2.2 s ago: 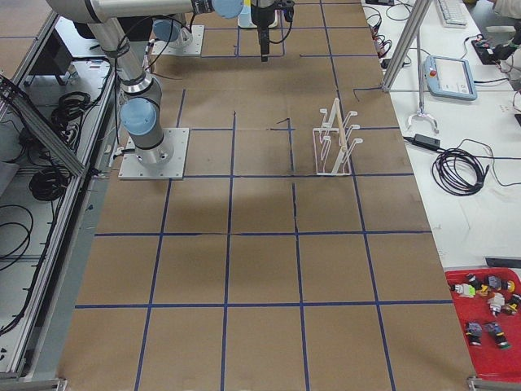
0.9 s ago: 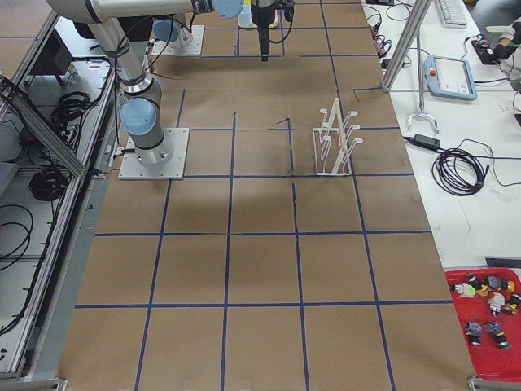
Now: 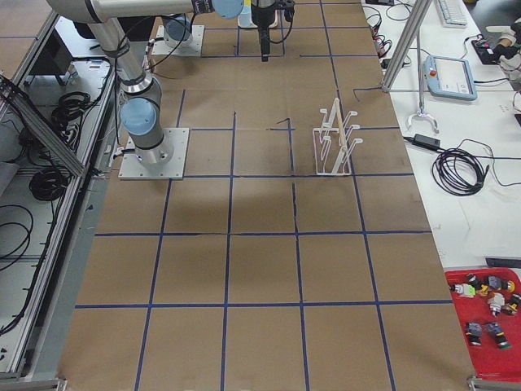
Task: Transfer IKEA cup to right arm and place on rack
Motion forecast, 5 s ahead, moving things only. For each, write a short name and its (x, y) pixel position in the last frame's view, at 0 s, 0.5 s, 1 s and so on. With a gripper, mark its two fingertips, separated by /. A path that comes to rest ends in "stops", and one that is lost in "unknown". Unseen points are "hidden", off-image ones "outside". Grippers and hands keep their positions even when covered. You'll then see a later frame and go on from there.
robot's left gripper: outside outside outside (271, 4)/(271, 11) (270, 13)/(270, 21) (270, 14)/(270, 21) (271, 17)/(271, 18) (275, 7)/(275, 8) outside outside outside
robot's right gripper: (263, 46)/(265, 61) (263, 46)/(265, 61) (264, 46)/(265, 61) (264, 45)/(265, 61) (264, 45)/(265, 61) (264, 45)/(265, 61) (264, 45)/(265, 61) (264, 45)/(265, 61) (264, 45)/(265, 61) (265, 45)/(266, 60) (276, 38)/(279, 54)

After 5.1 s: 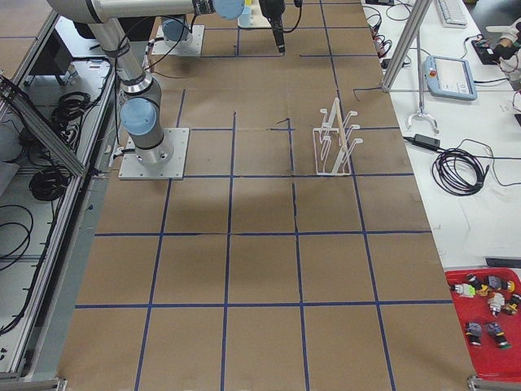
white cup: hidden hidden (310, 17) (306, 20) (300, 23) (299, 26) stops
robot's left gripper: outside outside (309, 11)/(309, 11) (300, 20)/(300, 20) (295, 21)/(295, 21) stops
robot's right gripper: (280, 36)/(282, 52) (291, 32)/(294, 50) (293, 23)/(289, 47) (294, 16)/(285, 39) (296, 20)/(285, 41) (300, 23)/(289, 43) (306, 24)/(294, 43) stops

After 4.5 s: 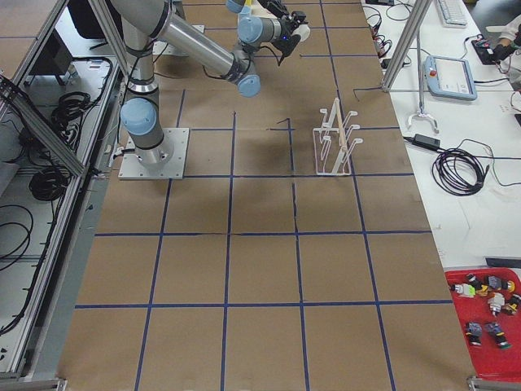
white cup: (298, 29) (298, 29) (298, 29) (298, 29) (299, 29) (303, 30) (307, 30) (313, 35) (326, 47) (339, 60) (352, 72)
robot's left gripper: (293, 25)/(292, 25) (293, 24)/(292, 24) (293, 24)/(293, 24) (293, 23)/(293, 23) (293, 22)/(293, 22) (296, 21)/(289, 19) (293, 14)/(283, 11) (286, 7)/(277, 4) (286, 1)/outside outside outside
robot's right gripper: (307, 24)/(295, 41) (308, 23)/(296, 40) (308, 23)/(297, 40) (308, 24)/(298, 38) (307, 23)/(298, 37) (307, 23)/(298, 37) (308, 23)/(299, 37) (323, 27)/(314, 43) (330, 36)/(327, 54) (341, 52)/(344, 67) (357, 63)/(362, 76)

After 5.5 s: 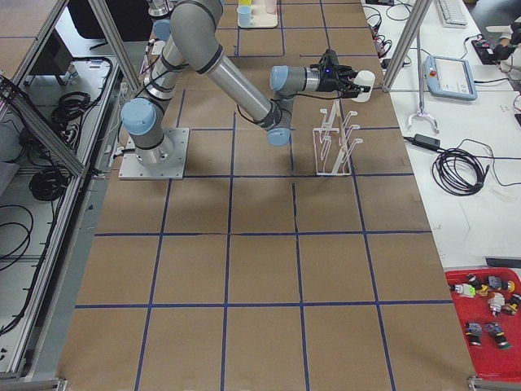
white cup: (363, 86) (365, 95) (365, 101) (361, 104) (359, 107) (356, 112) (353, 119) (350, 124) stops
robot's left gripper: outside outside outside outside outside outside outside (249, 2)/(250, 10) (248, 12)/(249, 20) (247, 12)/(248, 21) (246, 17)/(247, 21)
robot's right gripper: (366, 77)/(371, 90) (370, 88)/(374, 101) (369, 92)/(373, 105) (367, 94)/(371, 106) (364, 98)/(368, 110) (361, 96)/(366, 113) (362, 94)/(368, 112) (363, 76)/(369, 93) (353, 48)/(360, 69) (338, 31)/(341, 55) (326, 21)/(323, 46)

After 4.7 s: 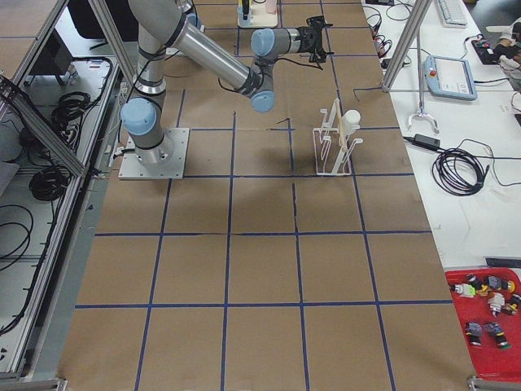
light blue cup: (244, 16) (245, 13) (247, 9) hidden hidden hidden hidden hidden (315, 2) (306, 6) (303, 17)
robot's left gripper: (246, 13)/(247, 21) (246, 18)/(247, 19) (249, 12)/(249, 13) outside outside outside outside outside (308, 1)/(307, 1) (299, 7)/(299, 7) (297, 18)/(296, 18)
robot's right gripper: (333, 28)/(334, 53) (325, 18)/(319, 42) (322, 13)/(315, 36) (319, 17)/(311, 39) stops

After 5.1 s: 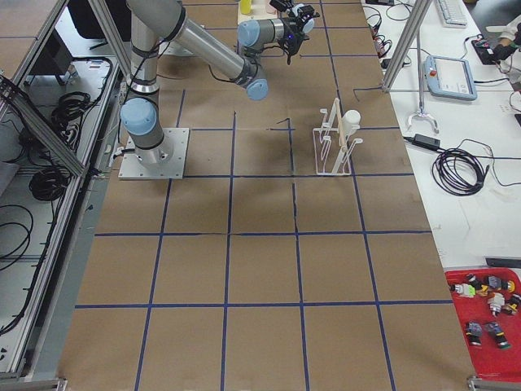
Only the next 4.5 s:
robot's left gripper: (296, 18)/(296, 19) (296, 20)/(296, 20) (297, 18)/(297, 18) (297, 17)/(297, 17) (297, 17)/(296, 17) (296, 18)/(296, 18) (296, 17)/(295, 17) (296, 16)/(295, 16) (301, 14)/(293, 12) (300, 7)/(288, 5)

